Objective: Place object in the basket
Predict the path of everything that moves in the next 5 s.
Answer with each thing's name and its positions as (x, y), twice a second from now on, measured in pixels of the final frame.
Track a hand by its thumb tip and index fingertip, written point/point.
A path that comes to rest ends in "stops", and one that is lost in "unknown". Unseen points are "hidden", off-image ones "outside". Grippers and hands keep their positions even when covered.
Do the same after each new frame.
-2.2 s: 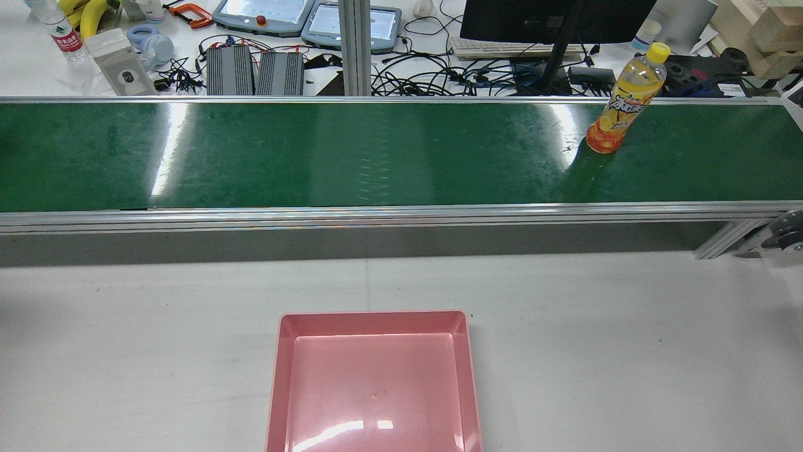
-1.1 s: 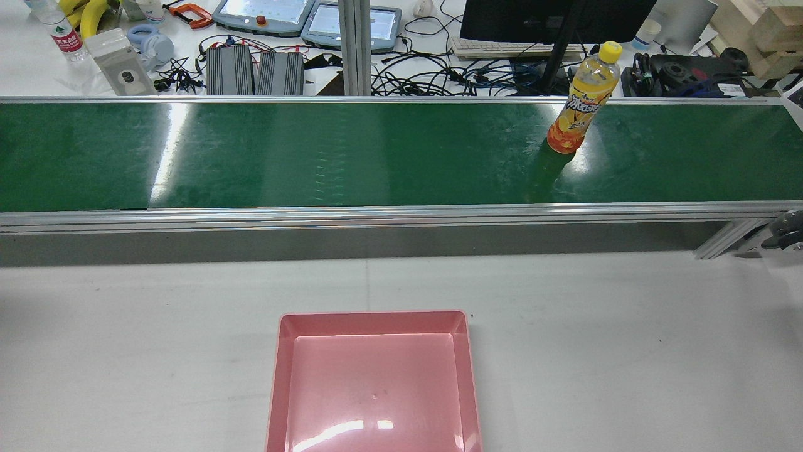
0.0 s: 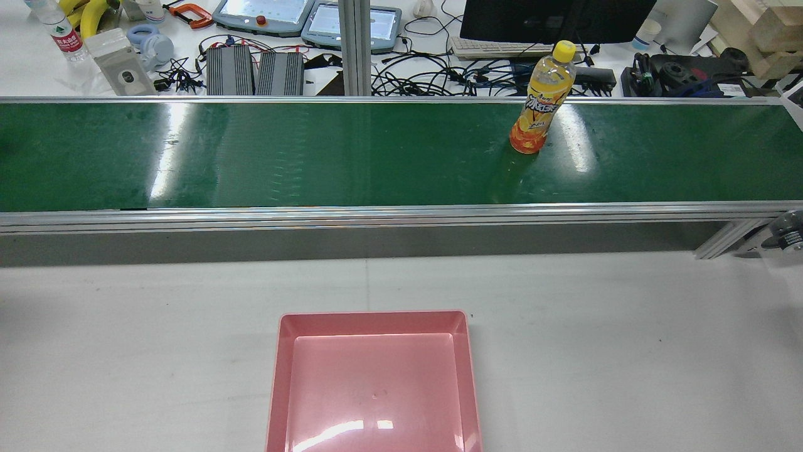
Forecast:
orange drink bottle with yellow cap: (543, 99) (525, 99) (507, 99) (488, 98) (469, 98) (450, 98) (430, 98) (410, 98) (391, 97) (372, 97) (354, 97)

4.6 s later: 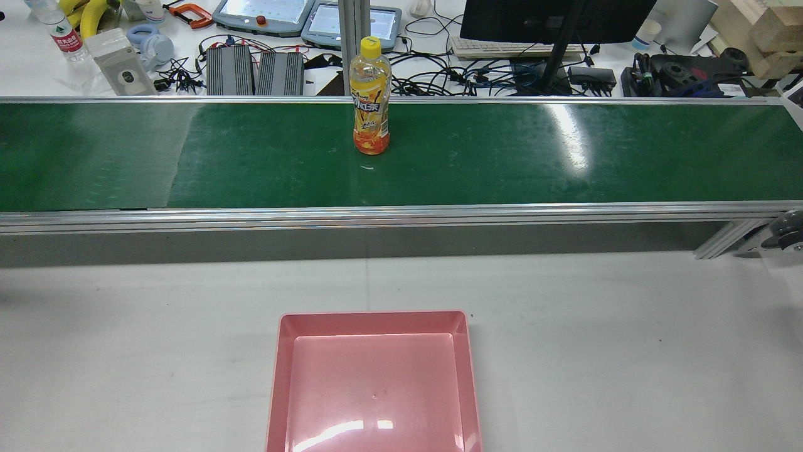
orange drink bottle with yellow cap: (370, 97) (352, 97) (333, 97) (314, 97) (295, 96) (277, 95) (257, 95) (237, 95) (218, 95) (198, 95) (178, 94)
robot's left hand: outside outside outside outside outside outside outside outside outside outside (17, 71)

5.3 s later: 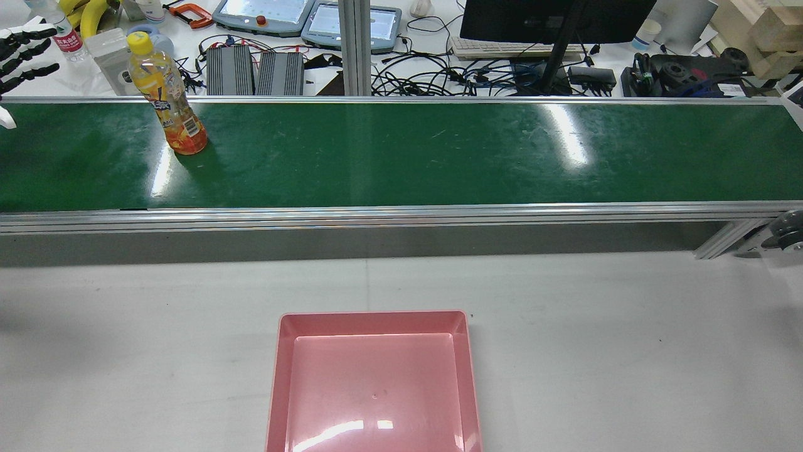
orange drink bottle with yellow cap: (166, 94) (145, 94) (127, 95) (109, 95) (93, 95) (84, 94) (127, 108) (192, 159) (253, 242) (309, 326) (337, 387)
left hand (black and white robot hand): (14, 127)/(59, 67) (64, 104)/(107, 49) (76, 111)/(121, 49) (88, 118)/(135, 50) (94, 128)/(134, 64) (90, 119)/(123, 45) (126, 144)/(167, 57) (184, 203)/(238, 112) (239, 299)/(303, 201) (290, 395)/(364, 290) (315, 451)/(399, 350)

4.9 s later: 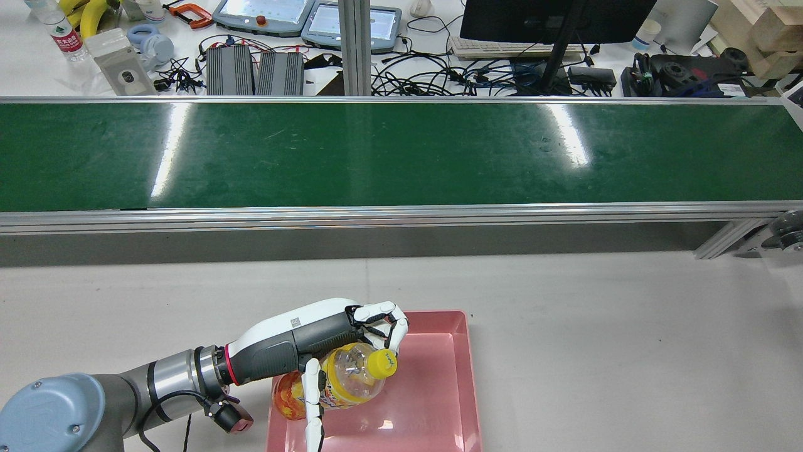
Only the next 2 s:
orange drink bottle with yellow cap: (336, 379) (341, 433) (346, 426) stops
left hand (black and white robot hand): (314, 451)/(393, 350) (321, 451)/(438, 351) (316, 451)/(452, 323) (307, 446)/(446, 314) (276, 350)/(401, 232)

